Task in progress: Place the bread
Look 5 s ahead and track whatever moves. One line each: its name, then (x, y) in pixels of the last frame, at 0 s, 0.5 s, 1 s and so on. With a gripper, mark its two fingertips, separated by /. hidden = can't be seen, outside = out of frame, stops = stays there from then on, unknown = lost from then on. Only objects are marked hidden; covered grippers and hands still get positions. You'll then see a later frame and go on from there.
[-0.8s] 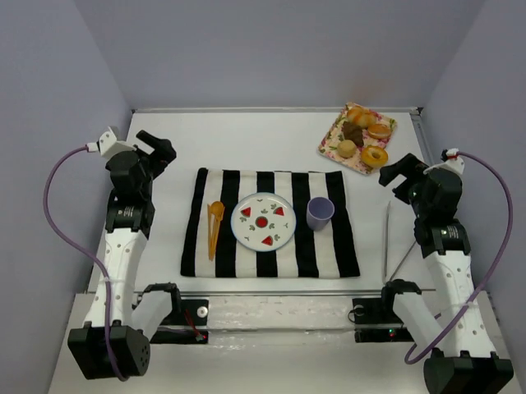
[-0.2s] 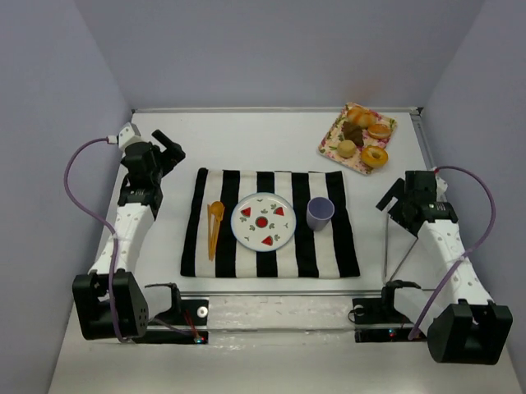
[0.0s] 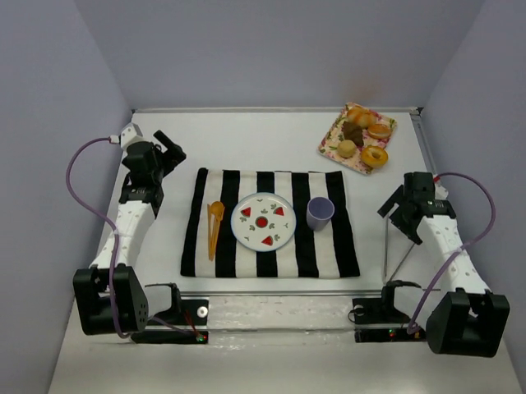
metal tongs: (399, 242) (399, 242) (399, 242) (398, 241) (394, 231) (389, 210) (388, 205) (388, 205) (386, 203) (399, 193) (402, 184)
robot's left gripper: (158, 163)/(179, 147) (146, 160)/(167, 143) (138, 156)/(159, 137) (137, 151)/(158, 132) (140, 154)/(161, 136) (140, 155)/(161, 137) (138, 154)/(159, 135) (138, 153)/(158, 135) (138, 154)/(158, 135) (138, 156)/(158, 137) (134, 157)/(154, 137)
robot's right gripper: (386, 217)/(409, 235) (381, 237)/(405, 254) (379, 241)/(402, 256) (373, 232)/(390, 243) (382, 227)/(382, 227) (377, 202)/(377, 202) (370, 186)/(395, 196) (372, 210)/(396, 223) (369, 207)/(390, 222) (383, 210)/(390, 215) (398, 182)/(404, 186)

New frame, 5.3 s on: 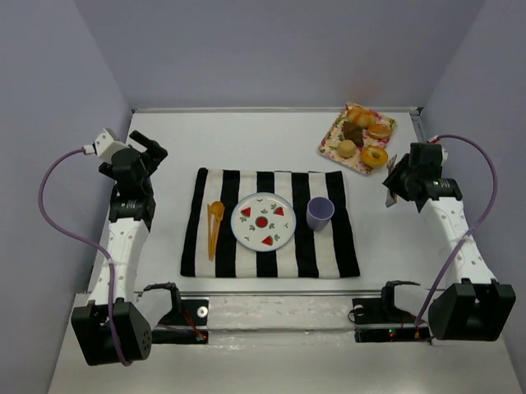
metal tongs: (392, 180) (380, 174) (380, 171) (380, 167) (382, 160) (353, 167) (304, 203) (303, 212) (321, 189) (377, 175) (394, 195)
golden bagel: (374, 156) (374, 156) (374, 155) (373, 154) (371, 140) (325, 146) (263, 198) (268, 212) stops
robot's left gripper: (133, 162)/(154, 142) (137, 165)/(157, 145) (138, 166)/(159, 146) (139, 167)/(160, 148) (138, 166)/(159, 147) (140, 165)/(160, 146) (139, 171)/(160, 152) (139, 173)/(160, 153) stops
robot's right gripper: (387, 181)/(396, 187) (373, 177)/(385, 186) (374, 166)/(387, 176) (376, 170)/(382, 176) (381, 164)/(387, 169) (336, 166)/(342, 166) (299, 215)/(305, 211) (301, 221)/(311, 215) (305, 198)/(313, 194) (382, 170)/(387, 173) (387, 208)/(393, 211)

